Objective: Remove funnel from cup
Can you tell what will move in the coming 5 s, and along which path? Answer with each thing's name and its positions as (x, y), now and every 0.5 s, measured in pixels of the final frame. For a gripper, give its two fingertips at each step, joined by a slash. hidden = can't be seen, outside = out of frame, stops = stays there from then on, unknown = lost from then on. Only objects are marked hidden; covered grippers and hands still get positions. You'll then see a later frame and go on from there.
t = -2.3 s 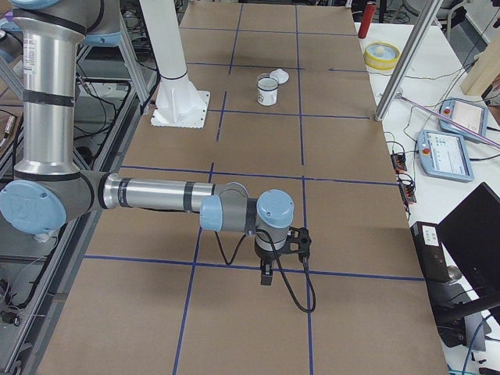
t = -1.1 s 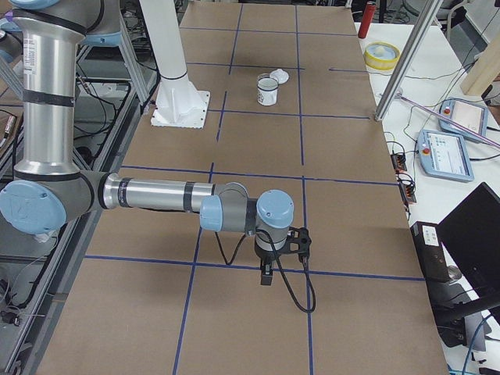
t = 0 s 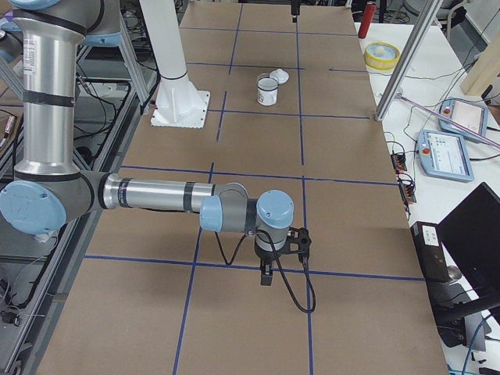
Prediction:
clear glass funnel: (267, 81) (267, 81) (267, 81) (267, 81) (267, 81) (269, 75) (272, 68) (278, 60) (299, 54) (315, 52) (328, 52)
robot's left gripper: (296, 18)/(293, 25) (284, 41)/(281, 49) (274, 62)/(270, 71) (270, 72)/(267, 80) (268, 78)/(267, 82) (268, 79)/(268, 79) (271, 70)/(271, 70) (276, 53)/(275, 53) (298, 46)/(298, 47) (318, 45)/(318, 46) (327, 51)/(327, 51)

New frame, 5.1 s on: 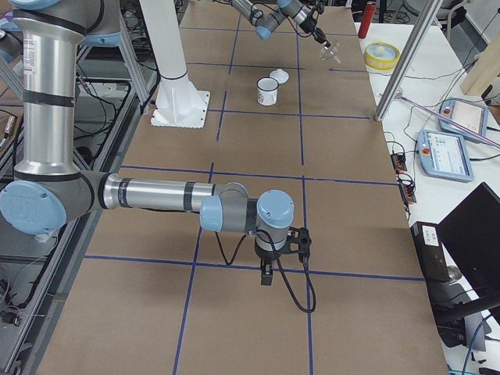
clear glass funnel: (330, 52) (323, 67) (322, 72) (320, 75) stops
robot's left gripper: (326, 53)/(326, 53) (319, 65)/(319, 65) (317, 69)/(317, 69) (316, 70)/(316, 71) (316, 69)/(316, 72) (315, 60)/(315, 68) (300, 49)/(297, 55) (292, 46)/(289, 52) (288, 52)/(286, 61) (286, 61)/(284, 70) (282, 65)/(280, 74)

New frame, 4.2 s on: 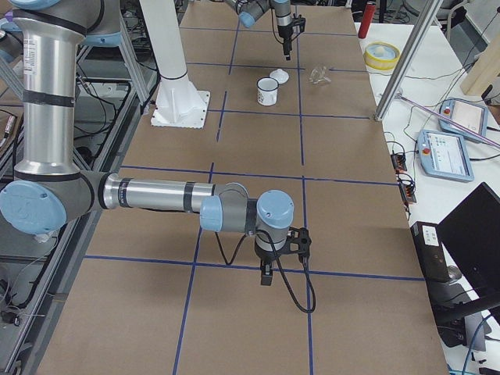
robot's left gripper: (288, 56)/(286, 66) (285, 62)/(283, 71) (279, 68)/(277, 77) (276, 72)/(274, 78) (275, 74)/(274, 77) stops

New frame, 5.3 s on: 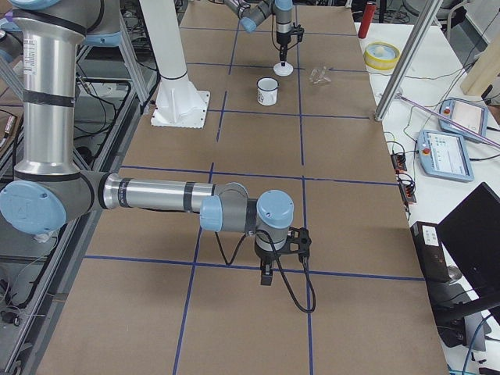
white lid with knob: (283, 69) (282, 52) (279, 52) (275, 62) (271, 73) (269, 79) stops
robot's left gripper: (282, 63)/(281, 67) (282, 42)/(282, 45) (273, 54)/(274, 57) (270, 70)/(270, 74) (269, 73)/(270, 77) (269, 75)/(269, 79) (268, 76)/(268, 79) (266, 77)/(266, 81) (266, 77)/(266, 81) (266, 74)/(266, 81) (266, 71)/(266, 81)

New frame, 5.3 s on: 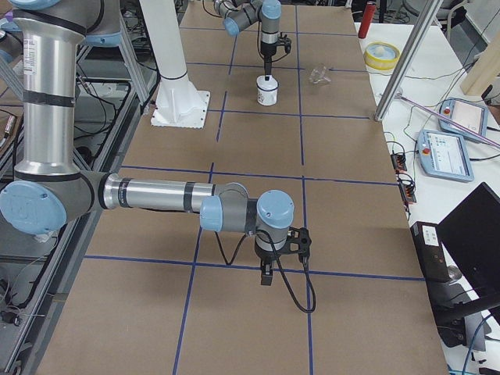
robot's left gripper: (265, 73)/(265, 82) (259, 77)/(259, 87) (256, 80)/(256, 89) (257, 82)/(256, 91) (256, 80)/(256, 90) (265, 64)/(264, 72) (286, 42)/(284, 50) (302, 20)/(298, 28) outside/(298, 6) outside outside

